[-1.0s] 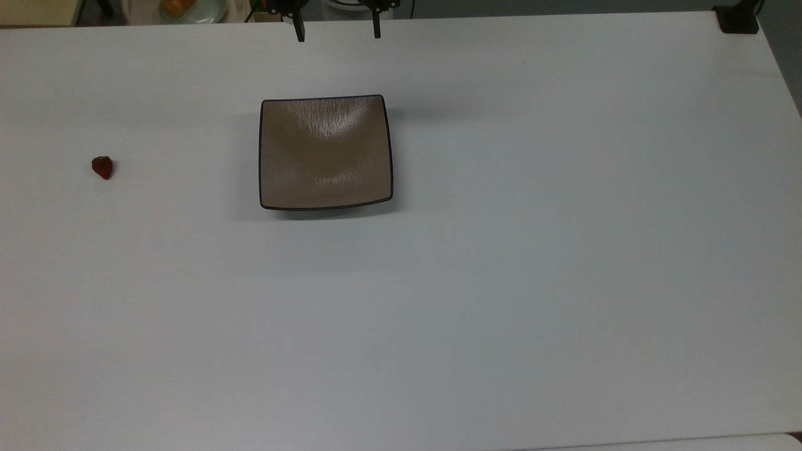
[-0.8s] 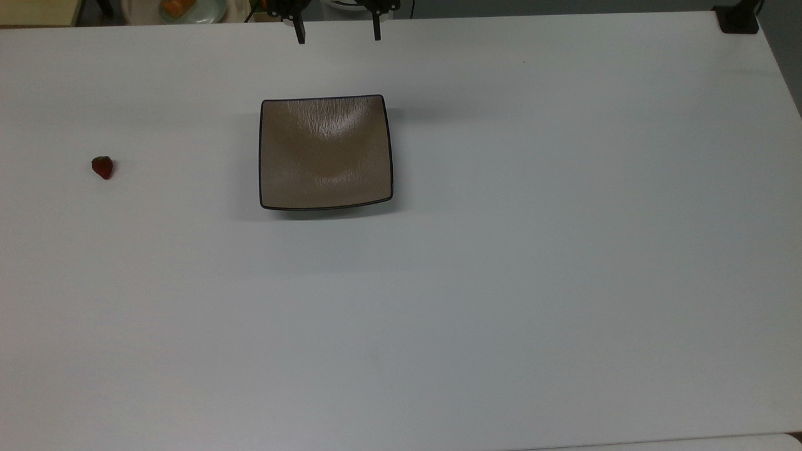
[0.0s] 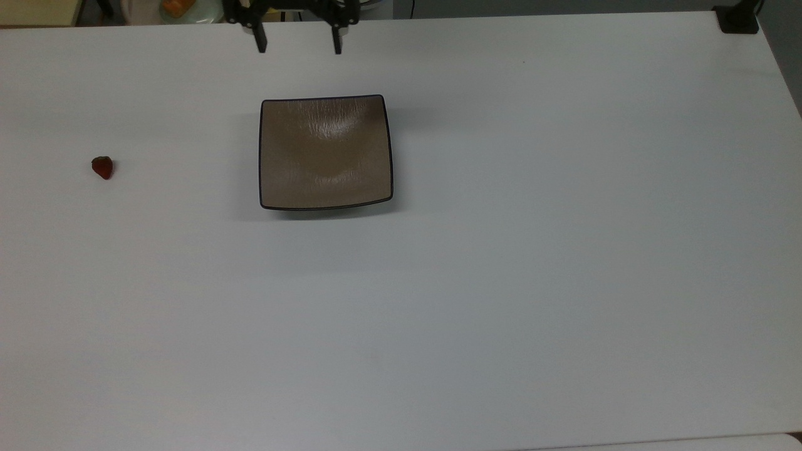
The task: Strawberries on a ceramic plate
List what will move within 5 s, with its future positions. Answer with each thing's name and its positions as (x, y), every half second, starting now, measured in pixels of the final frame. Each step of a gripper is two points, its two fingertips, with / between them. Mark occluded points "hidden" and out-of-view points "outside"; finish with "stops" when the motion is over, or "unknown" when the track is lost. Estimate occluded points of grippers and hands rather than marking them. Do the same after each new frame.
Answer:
red strawberry: (103, 167) (103, 167) (103, 167) (103, 167) (103, 167) (103, 167) (103, 167) (103, 167) (103, 167) (100, 164) (102, 136)
black two-finger gripper: (262, 51)/(338, 53) (208, 75)/(282, 75) (145, 81)/(218, 75) (111, 110)/(180, 98) (89, 148)/(154, 131) (73, 172)/(135, 156) (71, 175)/(126, 160) (81, 175)/(120, 164) (88, 174)/(116, 167) (89, 170)/(112, 164) (90, 141)/(116, 136)

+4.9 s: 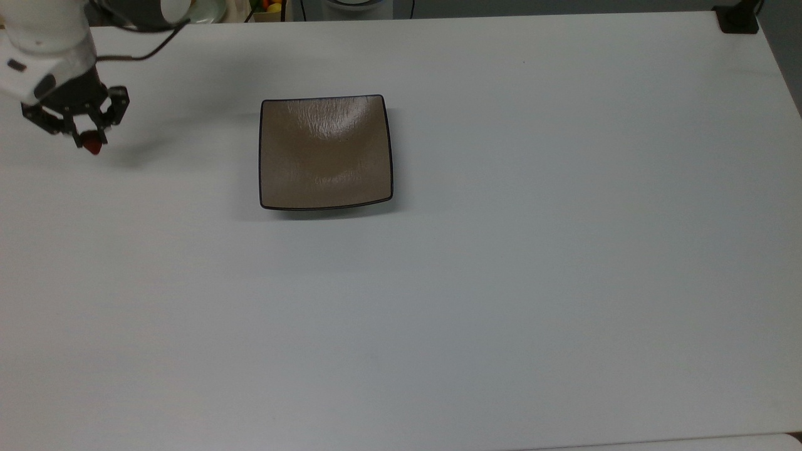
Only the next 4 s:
red strawberry: (92, 142) (148, 112) (217, 89) (297, 84) (326, 112) (336, 144) (335, 149) (335, 151) (340, 157)
black two-finger gripper: (79, 147)/(105, 142) (135, 116)/(162, 112) (204, 92)/(232, 89) (284, 86)/(311, 86) (313, 112)/(339, 114) (324, 144)/(347, 146) (315, 158)/(357, 161) (300, 146)/(361, 150) (292, 124)/(358, 129)

